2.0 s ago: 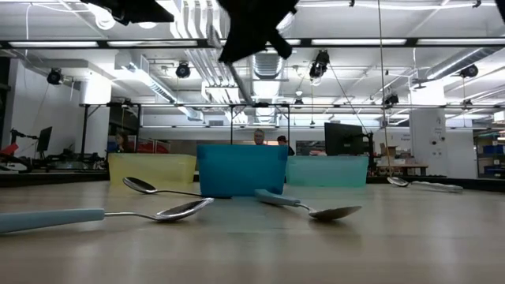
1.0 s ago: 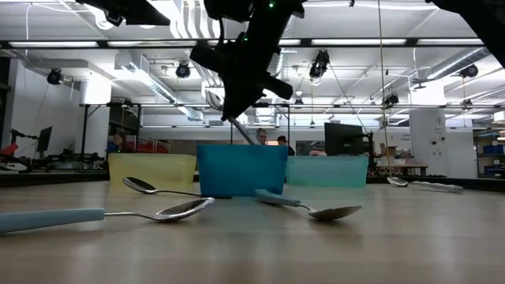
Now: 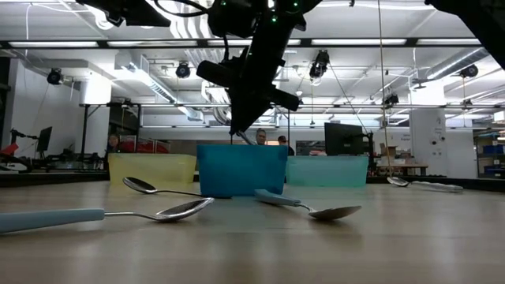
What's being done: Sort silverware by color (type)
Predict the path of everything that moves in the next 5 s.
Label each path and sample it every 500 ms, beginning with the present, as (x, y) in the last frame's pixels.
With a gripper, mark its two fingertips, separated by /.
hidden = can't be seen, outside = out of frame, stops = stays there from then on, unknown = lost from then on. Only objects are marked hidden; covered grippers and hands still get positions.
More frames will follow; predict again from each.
spoon with grey-blue handle: (241, 135) (240, 139) (239, 143) (238, 149) (238, 160) (239, 166) (239, 166) hidden hidden hidden hidden
robot's right gripper: (236, 135)/(236, 135) (235, 136)/(236, 136) (231, 138)/(232, 138) (231, 144)/(232, 144) (230, 157)/(232, 158) (231, 161)/(233, 161) (231, 160)/(234, 160) (224, 154)/(239, 157) (227, 125)/(240, 129) (227, 124)/(239, 128) (227, 143)/(238, 145)

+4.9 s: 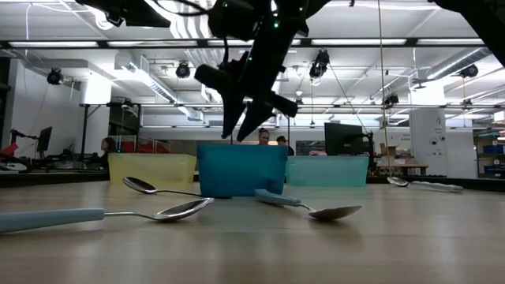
robot's left gripper: (169, 26)/(170, 26) (170, 25)/(170, 25) (171, 27)/(171, 26) (171, 34)/(172, 34) (182, 58)/(182, 57) (188, 46)/(188, 46) (195, 34)/(196, 34) (184, 70)/(183, 69) (178, 128)/(176, 126) (172, 168)/(168, 170) (166, 191)/(159, 195)
robot's right gripper: (227, 137)/(238, 140) (228, 144)/(239, 146) (230, 152)/(240, 153) (258, 90)/(260, 90) (312, 93)/(313, 93) (347, 114)/(348, 115) (346, 112)/(347, 113) (340, 109)/(342, 109) stops

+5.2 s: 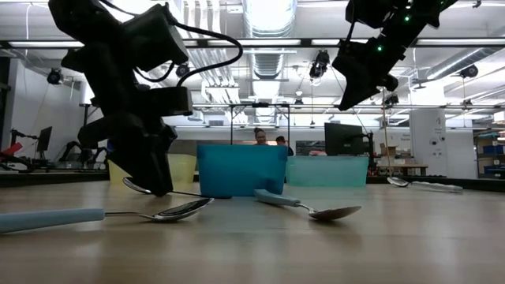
all-metal spoon: (172, 191) (165, 192) (147, 184) (130, 147) (125, 110) (135, 81) (147, 76) (159, 70) (162, 69) (163, 65) (170, 55)
robot's left gripper: (163, 198)/(156, 202) (151, 203)/(150, 204) (134, 190)/(134, 190) (124, 150)/(124, 150) (129, 105)/(129, 105) (131, 84)/(131, 84) (139, 81)/(139, 81) (156, 73)/(156, 73) (160, 70)/(160, 70) (165, 65)/(164, 66) (165, 44)/(159, 49)
robot's right gripper: (341, 110)/(342, 110) (341, 110)/(342, 110) (340, 110)/(341, 110) (298, 79)/(298, 80) (247, 68)/(247, 70) (214, 49)/(213, 54) (196, 48)/(195, 71) (194, 61)/(196, 81) (195, 72)/(196, 78) (196, 76)/(196, 76) (197, 78)/(197, 78)

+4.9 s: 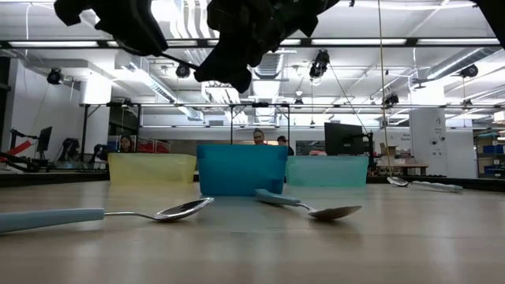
robot's left gripper: (165, 50)/(160, 55) (159, 18)/(156, 21) outside outside outside outside outside outside outside outside outside
robot's right gripper: (196, 76)/(196, 76) (197, 66)/(197, 66) (223, 9)/(223, 9) outside outside (223, 5)/(223, 5) (224, 12)/(224, 12) outside (244, 1)/(244, 1) (245, 3)/(245, 3) (243, 6)/(244, 6)

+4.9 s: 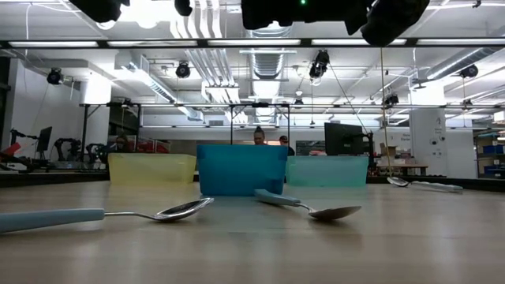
all-metal spoon: hidden hidden (209, 9) (188, 65) (171, 83) (155, 91) (136, 108) (119, 121) (113, 125) (133, 131) (145, 138)
robot's left gripper: outside outside (214, 1)/(214, 1) (194, 57)/(194, 57) (175, 95)/(175, 95) (166, 89)/(166, 89) (140, 113)/(140, 113) (122, 126)/(122, 126) (116, 129)/(116, 129) (136, 133)/(136, 133) (149, 140)/(149, 140)
robot's right gripper: (244, 6)/(244, 6) (243, 10)/(249, 9) (256, 19)/(262, 18) (251, 36)/(257, 35) (246, 51)/(249, 51) (250, 45)/(252, 45) (275, 55)/(276, 55) (277, 64)/(278, 64) (280, 70)/(281, 70) (283, 76)/(284, 75) (283, 76)/(284, 76)

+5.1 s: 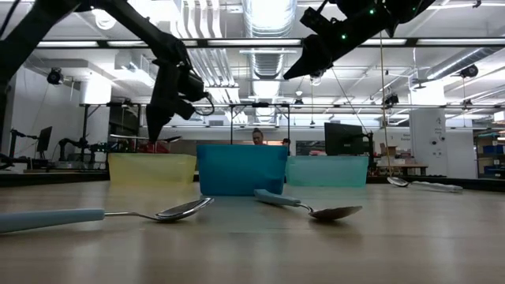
all-metal spoon: (146, 139) (147, 150) (148, 152) (148, 153) (150, 154) hidden hidden hidden hidden hidden hidden
robot's left gripper: (150, 142)/(150, 142) (149, 154)/(149, 154) (150, 157)/(150, 156) (151, 157)/(151, 157) (153, 158)/(153, 157) (154, 158)/(154, 158) (166, 147)/(168, 146) (216, 84)/(217, 82) (208, 34)/(206, 29) (191, 45)/(188, 39) (205, 44)/(202, 38)
robot's right gripper: (284, 77)/(285, 77) (286, 80)/(286, 80) (286, 81)/(287, 81) (286, 81)/(287, 81) (286, 81)/(287, 81) (286, 81)/(287, 81) (286, 81)/(287, 81) (285, 80)/(287, 81) (279, 70)/(280, 73) (276, 36)/(277, 41) (327, 73)/(329, 77)

